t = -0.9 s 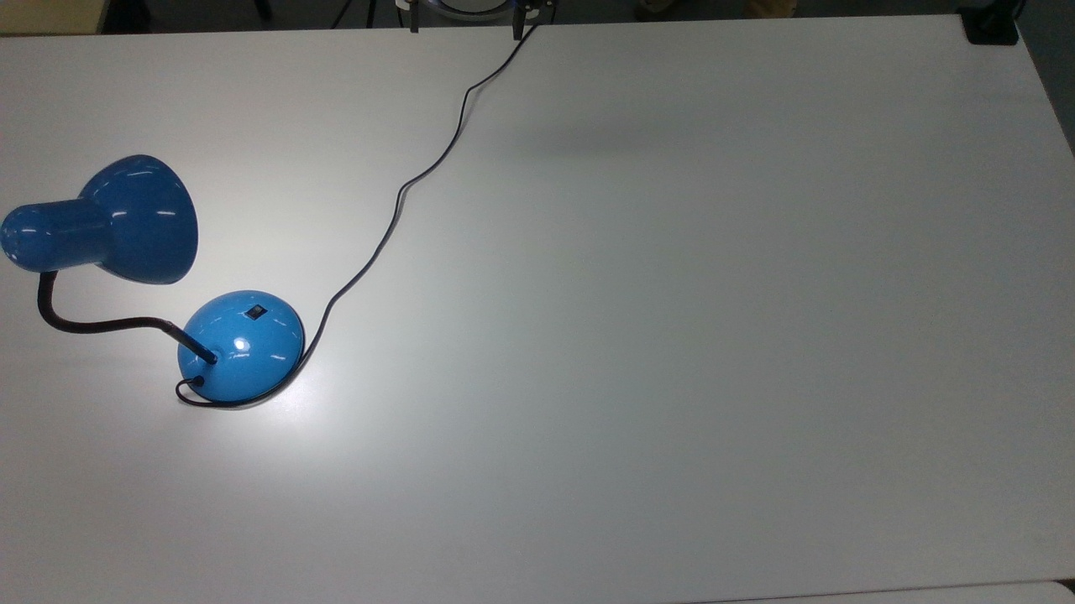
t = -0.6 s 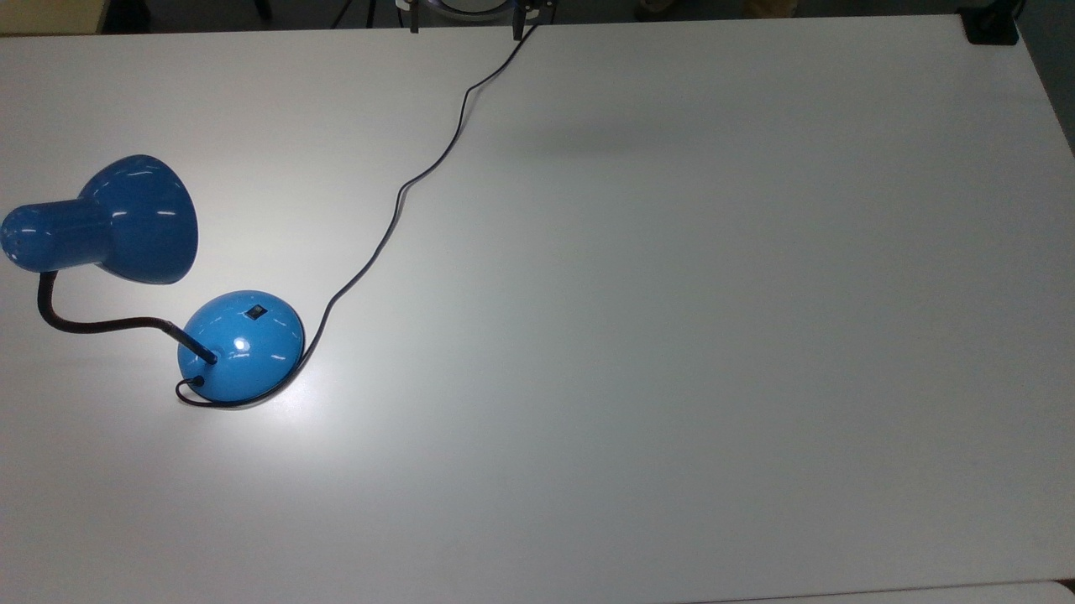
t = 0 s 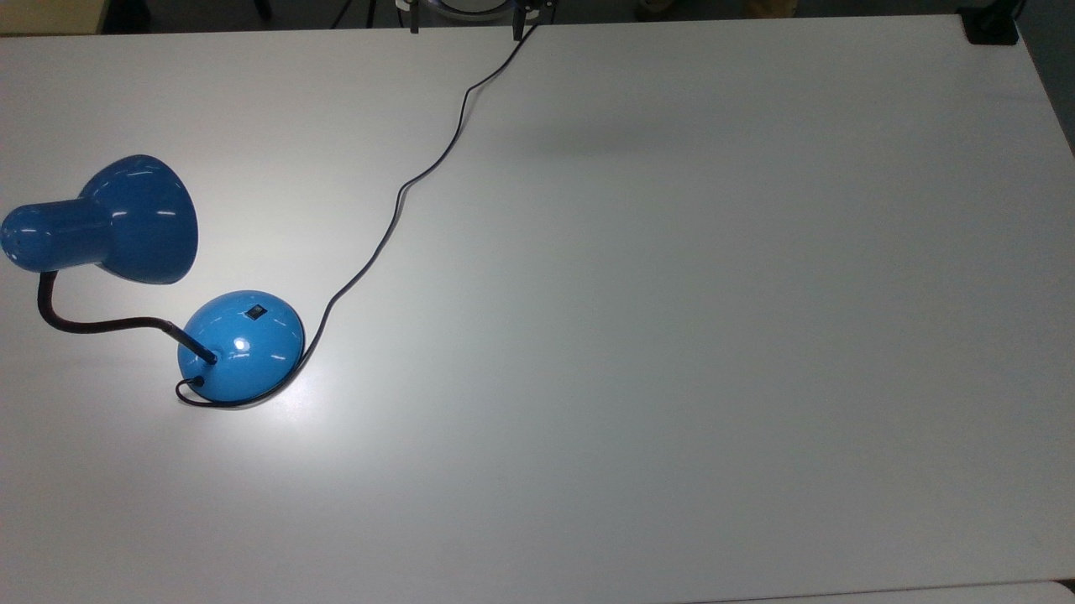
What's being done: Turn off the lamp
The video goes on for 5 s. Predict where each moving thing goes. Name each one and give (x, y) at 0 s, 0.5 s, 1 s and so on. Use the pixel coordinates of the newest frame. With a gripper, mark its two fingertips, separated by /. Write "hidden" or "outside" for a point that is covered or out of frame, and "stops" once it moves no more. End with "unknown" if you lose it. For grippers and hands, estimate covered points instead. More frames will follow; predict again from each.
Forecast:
gripper: (417, 22)/(511, 27) (453, 34)/(488, 35) (464, 40)/(465, 40) (380, 93)/(380, 93) (311, 192)/(312, 192) (302, 262)/(302, 263) (279, 292)/(280, 292) (265, 302)/(265, 302) (258, 305)/(259, 305) (261, 308)/(262, 308) (269, 305)/(270, 305)

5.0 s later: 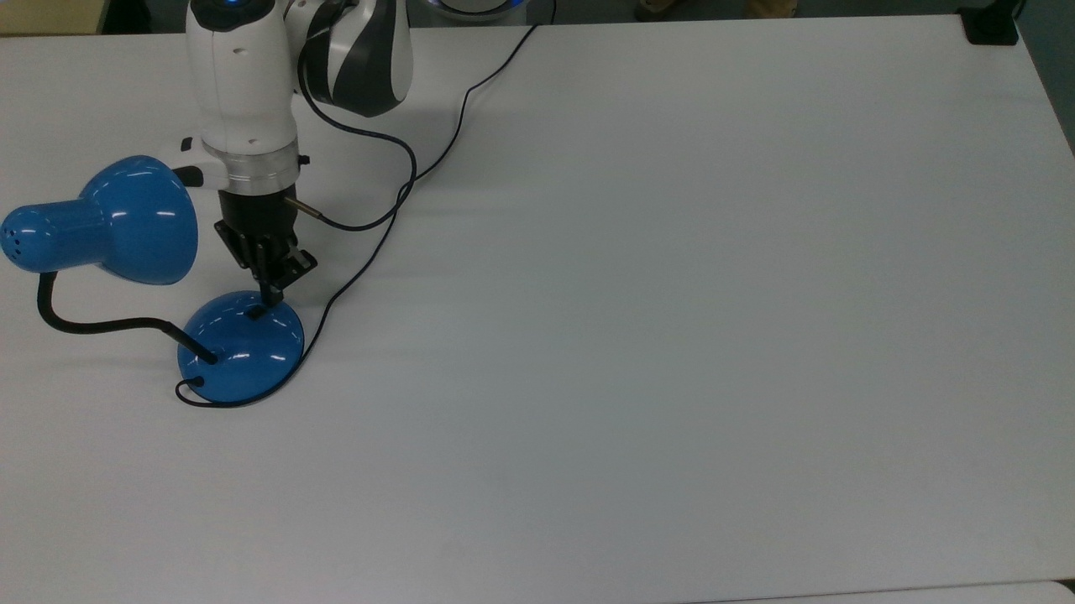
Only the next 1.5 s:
gripper: (273, 303)/(273, 304) (395, 252)/(395, 253) (460, 142)/(461, 142) (425, 32)/(462, 31)

